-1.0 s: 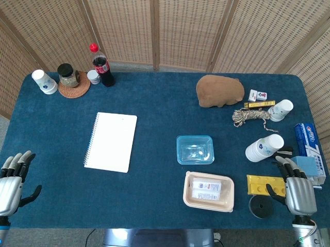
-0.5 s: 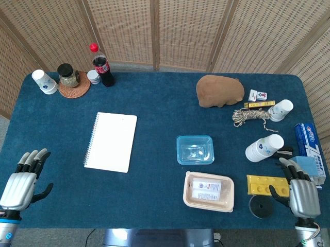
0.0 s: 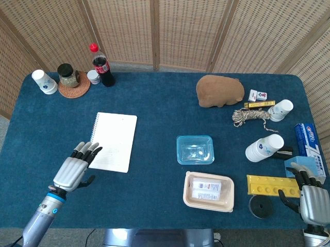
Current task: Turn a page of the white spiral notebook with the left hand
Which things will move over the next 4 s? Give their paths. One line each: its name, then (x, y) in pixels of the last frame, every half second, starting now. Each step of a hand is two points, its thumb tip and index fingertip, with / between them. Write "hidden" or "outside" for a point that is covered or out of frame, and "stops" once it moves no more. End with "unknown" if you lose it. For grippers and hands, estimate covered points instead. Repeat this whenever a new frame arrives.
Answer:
white spiral notebook: (111, 142) (111, 142) (111, 142) (111, 140) (109, 135) (101, 129) (83, 127) (86, 130) (86, 130)
left robot hand: (94, 177)/(102, 148) (112, 176)/(122, 149) (118, 174)/(127, 148) (121, 170)/(127, 143) (119, 161)/(118, 134) (95, 152)/(81, 127) (53, 150)/(26, 130) (39, 164)/(18, 137) (46, 185)/(40, 153)
right robot hand: (280, 190)/(287, 168) (287, 193)/(295, 171) (292, 196)/(301, 173) (295, 197)/(304, 175) (296, 197)/(306, 175) (298, 197)/(308, 175) (298, 197)/(308, 174) (292, 195)/(302, 173) (285, 188)/(292, 166)

